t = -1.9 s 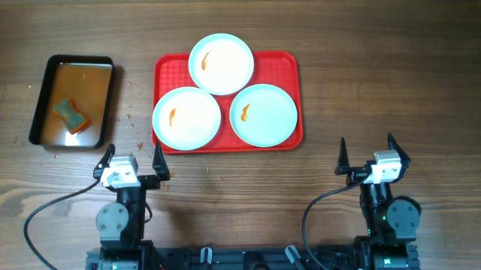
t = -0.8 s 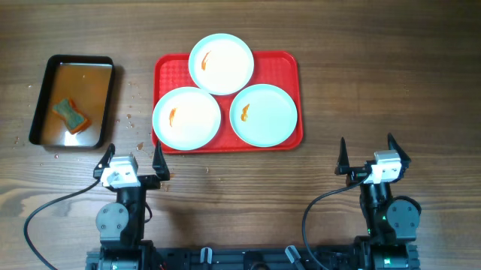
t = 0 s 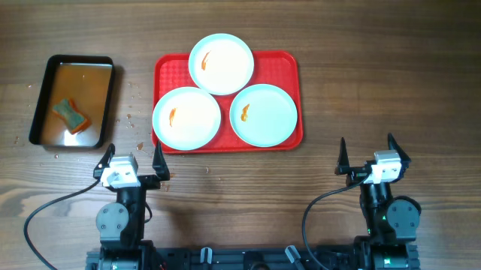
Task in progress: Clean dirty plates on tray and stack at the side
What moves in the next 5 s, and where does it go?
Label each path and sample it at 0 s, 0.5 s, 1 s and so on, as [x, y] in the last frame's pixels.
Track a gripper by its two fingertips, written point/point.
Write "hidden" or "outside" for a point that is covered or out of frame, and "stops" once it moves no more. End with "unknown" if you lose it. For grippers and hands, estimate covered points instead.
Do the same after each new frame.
robot's left gripper: [115, 144]/[156, 141] [114, 142]/[156, 140] [118, 128]/[169, 139] [108, 74]/[152, 80] [32, 94]/[60, 65] [28, 108]/[47, 74] [68, 121]/[82, 100] [67, 132]/[81, 112] [63, 129]/[79, 107] [79, 122]/[80, 122] [57, 126]/[77, 98]

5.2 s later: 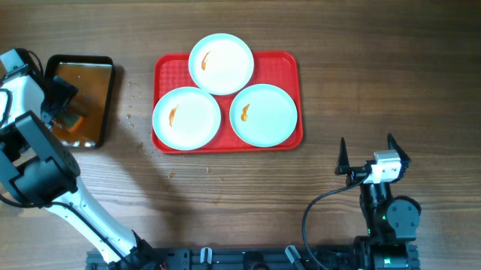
orange and green sponge: [66, 117] [68, 116] [68, 116] [68, 116] [68, 119] [70, 117] [71, 109] [70, 100] [68, 90] [63, 79] [51, 64]
robot's left gripper: [53, 120]/[71, 97] [61, 111]/[63, 108] [56, 117]/[65, 106] [56, 130]/[78, 104] [75, 124]/[79, 119] [73, 114]/[73, 114] [53, 85]/[53, 85] [83, 86]/[83, 86] [60, 60]/[60, 60] [48, 61]/[48, 60] [69, 86]/[69, 85]

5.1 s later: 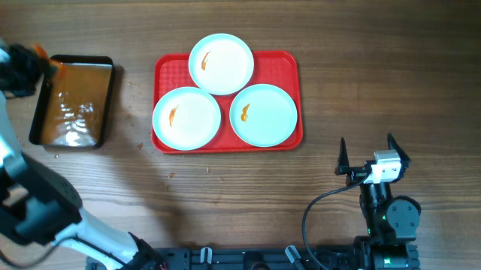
orange and green sponge: [48, 62] [33, 46] [41, 54] [71, 85] [71, 85] [59, 59] [124, 66] [181, 98] [187, 113] stops
robot's left gripper: [51, 66]/[51, 66] [74, 87]/[74, 87] [61, 66]/[61, 66] [48, 57]/[48, 57] [66, 78]/[66, 78] [79, 97]/[79, 97] [129, 59]/[130, 59] [192, 105]/[192, 105] [184, 112]/[198, 109] [160, 88]/[181, 81] [131, 95]/[157, 76]
robot's right gripper: [343, 138]/[386, 134] [343, 138]/[386, 134] [343, 138]/[386, 134] [343, 138]/[386, 134] [343, 138]/[386, 134] [343, 138]/[386, 134] [343, 138]/[386, 134] [343, 138]/[386, 134] [336, 145]/[388, 126] [327, 37]/outside [240, 54]/[267, 44]

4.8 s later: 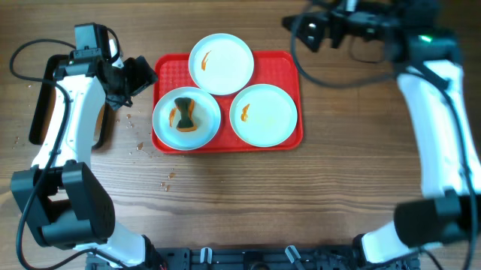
robot's left gripper: [131, 93]/[156, 76] [131, 98]/[158, 78] [131, 99]/[158, 80] [131, 99]/[158, 80] [132, 99]/[157, 81] [157, 108]/[178, 97] [174, 118]/[192, 110] [189, 115]/[196, 113] [192, 114]/[192, 114] [188, 115]/[196, 112] [192, 114]/[192, 114]
robot's right gripper: [277, 24]/outside [218, 65]/[242, 56] [217, 102]/[228, 97] [218, 107]/[229, 102] [216, 111]/[222, 109] stops

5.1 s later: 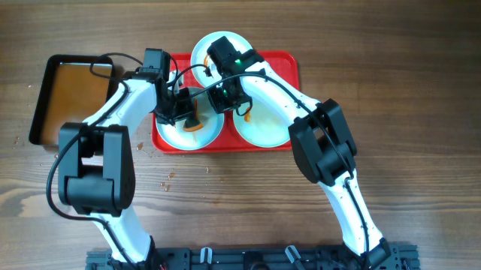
orange and green sponge: [191, 115] [196, 113] [181, 121] [176, 120] [192, 119] [171, 121] [173, 109] [179, 114] [165, 104] [150, 87] [146, 82]
pale blue plate: [190, 119] [190, 119] [190, 119] [188, 119] [188, 119] [188, 119] [187, 118] [187, 118] [192, 118] [209, 96] [219, 74]
robot's left gripper: [192, 114]/[192, 114] [198, 112]/[198, 112] [176, 119]/[176, 119] [170, 108]/[170, 108] [193, 118]/[193, 118] [159, 121]/[159, 121] [163, 101]/[163, 101] [185, 115]/[185, 115] [151, 115]/[151, 115] [135, 76]/[135, 76] [146, 84]/[146, 84]
robot's right gripper: [219, 109]/[220, 108] [219, 109]/[220, 108] [219, 109]/[220, 108] [218, 110]/[219, 110] [218, 110]/[219, 110] [217, 111]/[219, 110] [218, 111]/[219, 111] [218, 111]/[219, 111] [219, 111]/[219, 111] [239, 78]/[239, 78] [233, 50]/[233, 50]

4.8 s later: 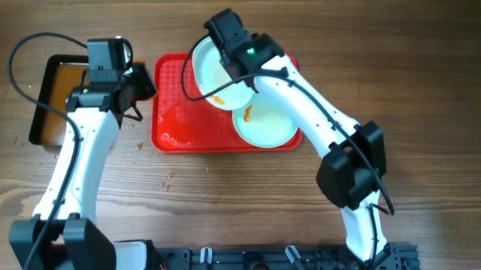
orange and green sponge: [144, 80] [147, 84] [150, 89] [150, 89] [151, 85] [151, 85] [151, 86] stops
pale blue plate: [223, 73] [214, 75] [204, 76] [224, 69] [238, 36] [230, 47] [293, 39] [345, 62] [342, 68] stops
robot's left gripper: [141, 80]/[141, 80] [147, 86]/[147, 86] [147, 87]/[147, 87] [147, 88]/[148, 88] [147, 83]/[147, 83] [147, 83]/[147, 83] [147, 83]/[147, 83] [147, 84]/[147, 84] [147, 84]/[147, 84] [147, 85]/[147, 85] [148, 89]/[148, 89]
robot's right gripper: [247, 54]/[248, 53] [230, 45]/[230, 45] [230, 54]/[230, 54] [255, 55]/[255, 55] [255, 12]/[255, 12] [257, 20]/[257, 20] [322, 40]/[322, 40] [377, 71]/[377, 71] [347, 68]/[357, 75] [248, 30]/[276, 29] [248, 56]/[269, 59]

